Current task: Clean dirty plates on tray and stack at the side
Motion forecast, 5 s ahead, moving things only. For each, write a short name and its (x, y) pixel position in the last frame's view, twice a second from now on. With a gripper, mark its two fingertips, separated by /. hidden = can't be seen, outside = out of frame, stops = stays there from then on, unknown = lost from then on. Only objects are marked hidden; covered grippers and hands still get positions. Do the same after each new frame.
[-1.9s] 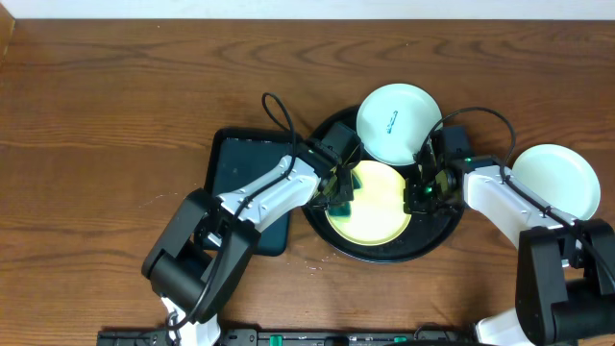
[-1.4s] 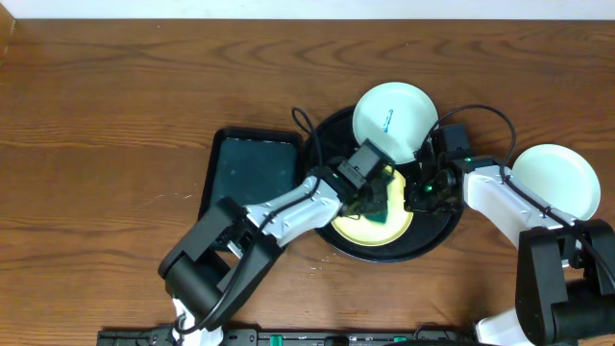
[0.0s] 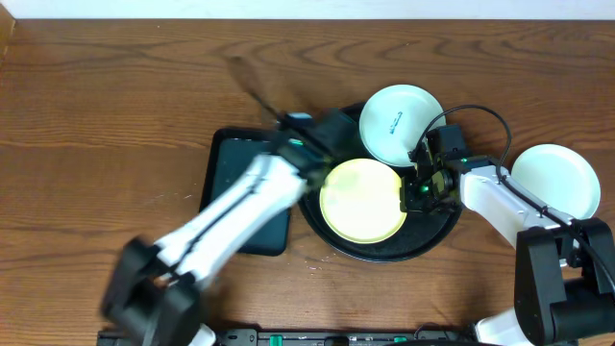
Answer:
yellow plate: (363, 201) (378, 185) (385, 185) (384, 179) (383, 173) (383, 169) (385, 167) (387, 165) (430, 169) (502, 177) (557, 184)
pale mint plate: (403, 125) (390, 121) stops
green and yellow sponge: hidden (251, 190) (254, 205) stops
robot's left gripper: (283, 167)/(286, 167) (242, 185)/(254, 183) (241, 180)/(268, 174) (235, 177)/(272, 170) stops
robot's right gripper: (405, 203)/(405, 203) (423, 175)/(423, 175) (424, 168)/(424, 168) (412, 157)/(412, 157) (414, 157)/(414, 157) (414, 156)/(414, 156) (413, 156)/(413, 156) (416, 155)/(416, 155) (440, 160)/(440, 160) (566, 175)/(566, 175) (594, 205)/(602, 221)

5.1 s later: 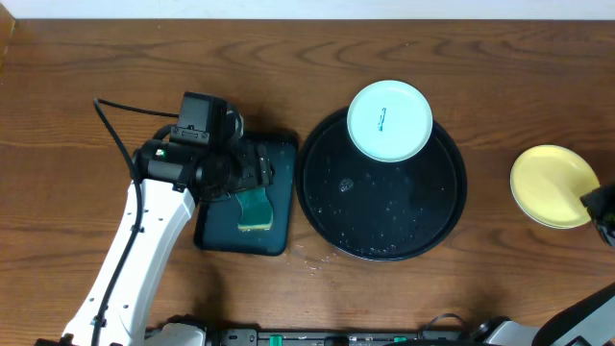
pale mint plate: (390, 121) (390, 121) (384, 129) (384, 142) (385, 185) (382, 189) stops
robot's left gripper: (235, 177)/(272, 170) (235, 177)/(272, 170) (235, 177)/(272, 170) (235, 177)/(272, 170) (235, 177)/(272, 170) (235, 177)/(272, 170) (237, 177)/(274, 171) (226, 196)/(258, 188) (250, 191)/(252, 190) (230, 196)/(259, 189) (248, 207)/(259, 205)
robot's right gripper: (592, 194)/(605, 215) (456, 144)/(475, 146) (415, 136)/(426, 137) (423, 144)/(423, 144) (428, 188)/(428, 188) (421, 191)/(422, 192) (414, 177)/(427, 178) (418, 165)/(431, 164) stops

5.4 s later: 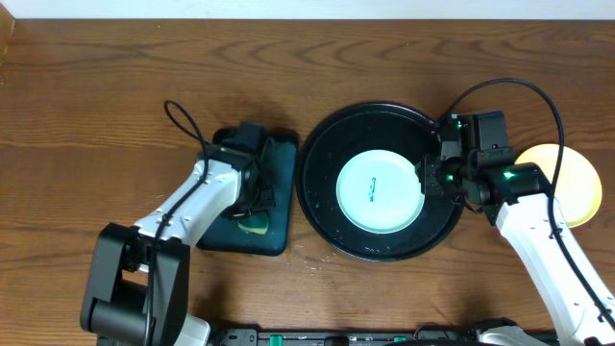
green and yellow sponge: (254, 210) (283, 167) (335, 174) (355, 181) (353, 187) (356, 191) (362, 193) (358, 191) (343, 184) (289, 166) (265, 184)
robot's left gripper: (253, 208)/(256, 207) (283, 164)/(285, 164) (343, 169)/(345, 169) (385, 194)/(387, 194) (350, 196)/(352, 196) (354, 184)/(356, 184) (401, 193)/(403, 193) (345, 190)/(347, 190) (329, 184)/(332, 184) (277, 156)/(279, 156) (248, 199)/(255, 198)
robot's right gripper: (417, 169)/(428, 168) (421, 185)/(431, 186) (419, 193)/(419, 193) (419, 193)/(419, 193) (419, 193)/(419, 193) (416, 194)/(416, 194) (416, 194)/(416, 194) (416, 194)/(416, 194) (411, 196)/(411, 196) (415, 195)/(415, 195) (418, 192)/(418, 192)

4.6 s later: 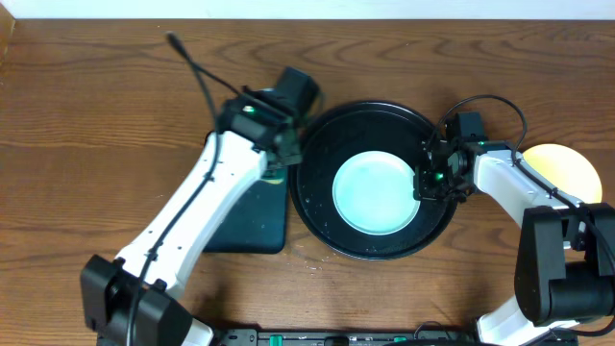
pale mint plate: (377, 193) (377, 192) (378, 191) (397, 174) (409, 161) (393, 164) (389, 162) (383, 165) (384, 163) (384, 160) (386, 164)
green and yellow sponge: (276, 161) (262, 190) (254, 207) stops
robot's left gripper: (262, 155)/(265, 154) (244, 199)/(260, 195) (228, 185)/(265, 178) stops
robot's right gripper: (417, 193)/(417, 193) (417, 191)/(419, 191) (418, 186)/(418, 186) (457, 154)/(457, 154) (458, 149)/(458, 149) (432, 149)/(432, 149) (423, 150)/(423, 150) (411, 149)/(411, 149) stops

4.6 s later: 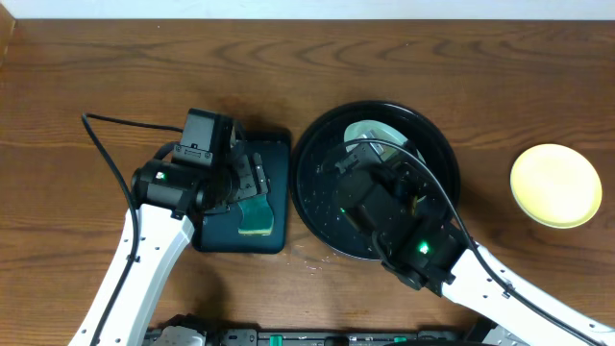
pale mint plate: (383, 160) (387, 166) (440, 160) (555, 163) (556, 180) (556, 185) stops
robot's right gripper: (409, 145)/(409, 145) (410, 152)/(410, 152) (476, 151)/(476, 151) (591, 203)/(591, 203) (587, 181)/(594, 204) (482, 143)/(503, 143) (424, 187)/(465, 169) (424, 192)/(464, 175) (422, 193)/(463, 167) (413, 206)/(461, 171) (407, 229)/(452, 201)

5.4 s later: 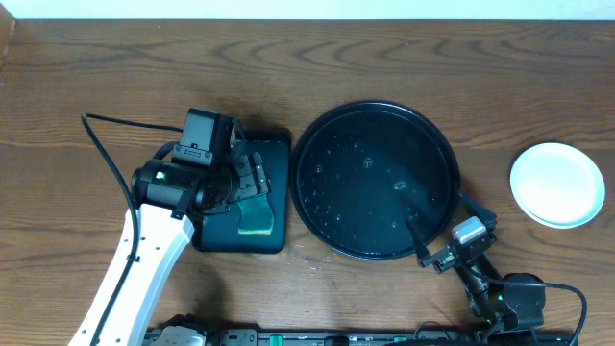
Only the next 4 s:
robot's left gripper: (225, 184)/(265, 175) (225, 184)/(264, 175) (205, 146)/(248, 143) (163, 181)/(207, 178) (175, 192)/(215, 189) (178, 197)/(217, 193) stops

